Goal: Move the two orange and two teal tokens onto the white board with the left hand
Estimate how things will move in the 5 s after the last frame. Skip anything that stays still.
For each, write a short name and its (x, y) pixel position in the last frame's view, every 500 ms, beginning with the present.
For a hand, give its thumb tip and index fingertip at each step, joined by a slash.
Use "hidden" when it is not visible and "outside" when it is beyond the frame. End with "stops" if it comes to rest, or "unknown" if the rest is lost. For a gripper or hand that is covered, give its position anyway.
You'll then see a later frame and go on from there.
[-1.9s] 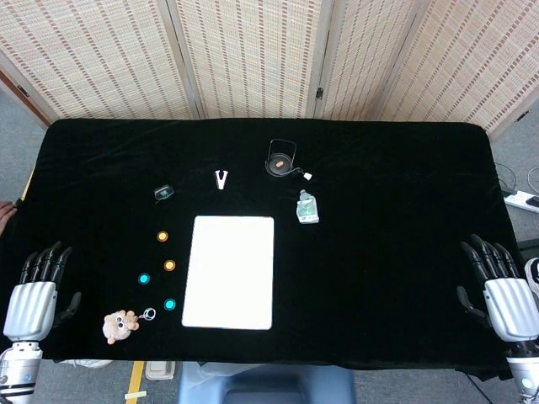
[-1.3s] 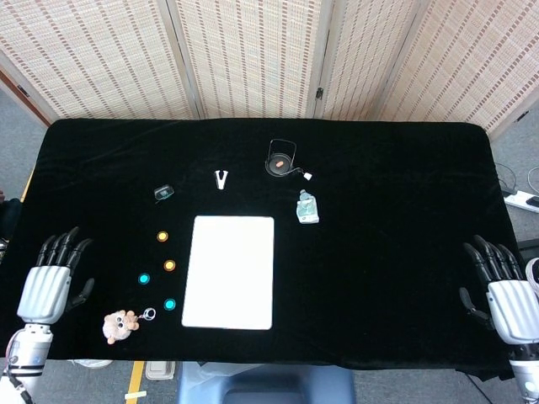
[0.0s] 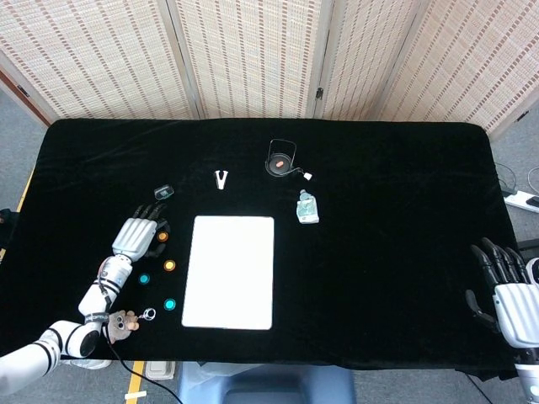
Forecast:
orange round token: (163, 237) (163, 237) (163, 237) (174, 238) (197, 244) (211, 247) stops
orange round token: (169, 265) (169, 265) (169, 265) (169, 265) hidden hidden (169, 265) (169, 265) (169, 265) (171, 263) (185, 255)
left robot hand: (163, 244)/(168, 230) (163, 243)/(167, 231) (163, 242)/(165, 231) (174, 244)/(178, 233) (195, 250)/(201, 237) (198, 257)/(205, 243) (178, 265)/(184, 251) (169, 273)/(175, 260) (168, 272)/(174, 259) (169, 269)/(174, 257) (184, 261)/(189, 249)

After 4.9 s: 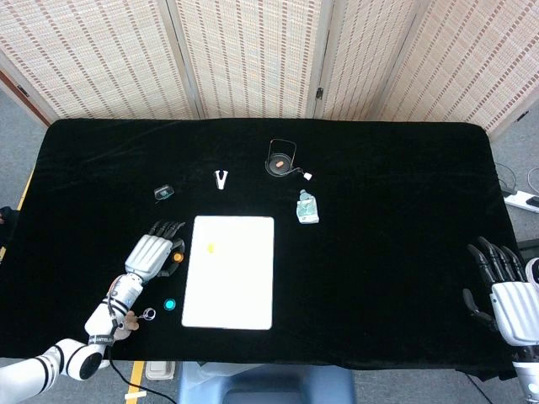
orange round token: (178, 257) (211, 248) (227, 248) stops
teal round token: hidden hidden (144, 279) (144, 279) (144, 279) hidden (144, 279) (144, 279) (144, 279) (154, 273) (190, 272)
left robot hand: (177, 263)/(182, 252) (209, 255)/(216, 242) (226, 255)/(233, 243) (227, 256)/(235, 242) (212, 258)/(223, 239) (168, 270)/(175, 255) (144, 285)/(150, 272) (144, 286)/(150, 273) (144, 285)/(149, 273) (155, 279)/(159, 267) (190, 279)/(196, 267)

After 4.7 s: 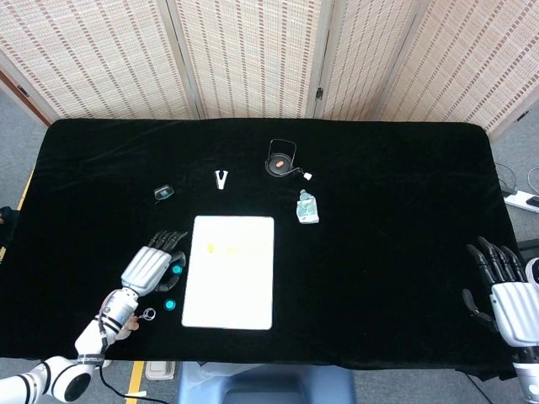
teal round token: (177, 269) (201, 274) (206, 275) (206, 275) (206, 275) (206, 275) (206, 275) (206, 275) (206, 275) hidden hidden
teal round token: (169, 305) (169, 305) (169, 305) (169, 305) (169, 305) (169, 305) (169, 305) (169, 304) (179, 290) (206, 279) (226, 277)
left robot hand: (177, 276)/(183, 264) (201, 281)/(208, 270) (202, 282)/(212, 265) (177, 291)/(187, 276) (164, 304)/(173, 290) (167, 313)/(177, 298) (168, 312)/(178, 298) (167, 310)/(175, 297) (177, 297)/(184, 284) (204, 287)/(212, 274) (224, 284)/(232, 273)

